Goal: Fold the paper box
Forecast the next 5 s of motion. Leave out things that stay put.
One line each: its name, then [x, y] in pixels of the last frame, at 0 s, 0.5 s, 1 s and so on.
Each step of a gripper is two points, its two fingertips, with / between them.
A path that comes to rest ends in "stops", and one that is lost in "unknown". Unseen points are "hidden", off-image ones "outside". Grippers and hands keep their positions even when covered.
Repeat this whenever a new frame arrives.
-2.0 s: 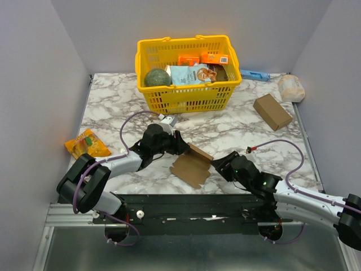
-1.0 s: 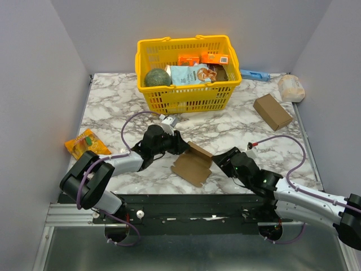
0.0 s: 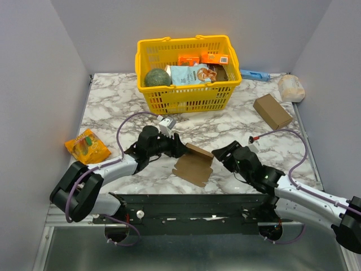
robot's left gripper: [182, 145]/[189, 148] [183, 143]/[188, 145] [185, 142]/[188, 143] [186, 141]/[189, 142] [186, 141]/[189, 142] [186, 141]/[188, 142] [186, 141]/[188, 142] [186, 141]/[188, 142] [185, 142]/[188, 143] [185, 142]/[188, 143] [179, 133]/[190, 138]
robot's right gripper: [214, 151]/[220, 158] [213, 154]/[219, 160] [213, 155]/[218, 160] [214, 156]/[216, 158] [217, 165]/[220, 167] [215, 156]/[221, 162] [213, 155]/[218, 161] [212, 156]/[217, 161] [212, 157]/[215, 161] [213, 159]/[215, 162] [210, 150]/[223, 154]

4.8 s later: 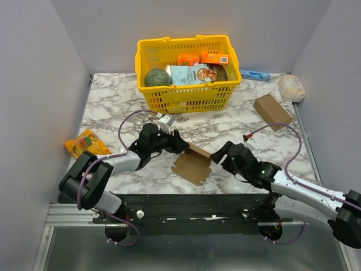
brown cardboard box with hinged lid: [193, 163] [193, 163] [193, 163] [195, 161] [199, 156] [198, 152] [198, 151] [199, 152] [201, 157] stops
robot's left gripper: [182, 141]/[189, 144] [168, 126]/[182, 130] [149, 113]/[167, 118] [147, 124]/[164, 129] [145, 123]/[163, 128] [154, 126]/[170, 132] [171, 141]/[184, 146] [187, 152]/[189, 154] [185, 151]/[186, 152] [183, 155]/[184, 157] [173, 148]/[183, 159]
robot's right gripper: [212, 155]/[222, 162] [200, 147]/[214, 143] [191, 155]/[203, 148] [197, 153]/[204, 150] [206, 158]/[212, 159] [199, 160]/[204, 161] [198, 159]/[203, 161] [197, 158]/[205, 161] [212, 152]/[224, 152] [213, 154]/[225, 147] [211, 153]/[224, 149]

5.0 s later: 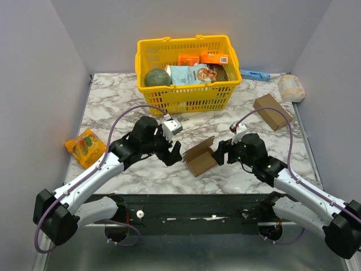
brown cardboard box with hinged lid: [201, 157] [201, 157] [203, 158] [210, 163] [214, 166] [214, 168] [213, 168] [213, 169] [210, 166] [210, 164] [207, 156]
robot's left gripper: [173, 147]/[182, 158] [177, 154]/[188, 160] [187, 153]/[188, 154] [194, 159]/[194, 159] [196, 159]/[196, 159] [196, 161]/[196, 161] [195, 162]/[195, 162] [195, 163]/[195, 163] [196, 163]/[196, 163] [191, 154]/[195, 159] [194, 154]/[194, 154]
robot's right gripper: [212, 154]/[225, 149] [209, 151]/[220, 147] [212, 154]/[223, 151] [216, 154]/[228, 148] [225, 152]/[237, 146] [224, 155]/[232, 150] [226, 155]/[228, 154] [224, 156]/[226, 155] [225, 153]/[225, 153] stops

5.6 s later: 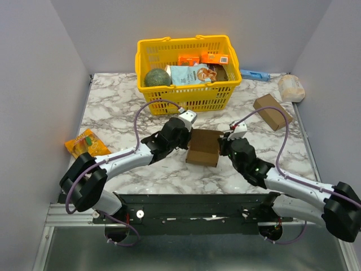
brown cardboard box with hinged lid: [204, 147] [201, 145] [202, 147] [204, 149] [202, 145] [199, 140] [200, 141] [201, 143] [202, 145] stops
robot's left gripper: [191, 137]/[191, 137] [187, 137]/[187, 137] [189, 138]/[189, 138] [190, 143]/[190, 143] [186, 132]/[186, 132] [187, 131]/[187, 131] [187, 133]/[187, 133] [189, 136]/[189, 136] [190, 138]/[190, 138] stops
robot's right gripper: [218, 138]/[218, 138] [214, 135]/[214, 135] [216, 138]/[216, 138] [216, 141]/[216, 141] [211, 134]/[211, 134] [211, 132]/[211, 132] [212, 132]/[212, 132] [213, 134]/[213, 134] [214, 136]/[214, 136] stops

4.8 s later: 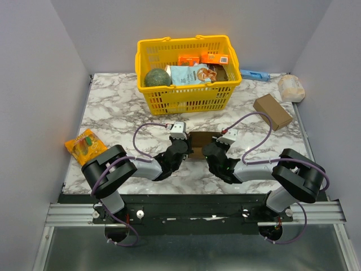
brown cardboard box with hinged lid: [204, 145] [203, 144] [203, 143] [205, 144] [206, 145] [207, 146] [205, 147] [205, 149] [207, 151] [208, 153] [208, 154]
robot's left gripper: [191, 137]/[191, 137] [193, 137]/[193, 137] [192, 134]/[192, 134] [193, 135]/[193, 135] [193, 139]/[193, 139] [195, 140]/[195, 140] [194, 139]/[194, 139] [193, 138]/[193, 138] [195, 141]/[195, 141] [194, 143]/[194, 143] [196, 146]/[196, 146]
robot's right gripper: [215, 137]/[215, 137] [216, 137]/[216, 137] [215, 134]/[215, 134] [217, 135]/[217, 135] [217, 135]/[217, 135] [218, 137]/[218, 137] [218, 140]/[218, 140] [204, 141]/[219, 143] [207, 149]/[223, 148] [220, 145]/[235, 141] [208, 143]/[220, 132]

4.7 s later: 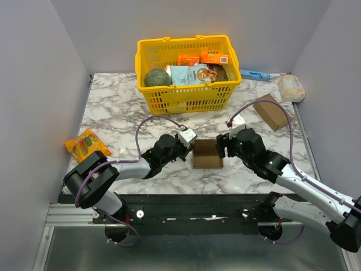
brown cardboard box with hinged lid: [208, 154] [208, 155] [204, 155] [204, 155] [204, 155] [204, 155] [205, 154] [205, 154] [206, 155] [205, 158] [205, 161]
robot's left gripper: [195, 145]/[195, 145] [196, 146]/[196, 146] [193, 143]/[193, 143] [183, 135]/[191, 143] [189, 139]/[193, 145] [194, 143]/[194, 143] [197, 141]/[197, 141] [197, 143]/[197, 143] [195, 146]/[195, 146] [194, 152]/[194, 152] [193, 152]/[193, 152]
robot's right gripper: [216, 145]/[230, 138] [206, 145]/[216, 134] [204, 142]/[204, 142] [202, 144]/[202, 144] [202, 145]/[202, 145] [202, 145]/[202, 145] [205, 142]/[205, 142] [205, 142]/[205, 142] [205, 144]/[205, 144] [208, 147]/[218, 139] [217, 160]/[226, 157]

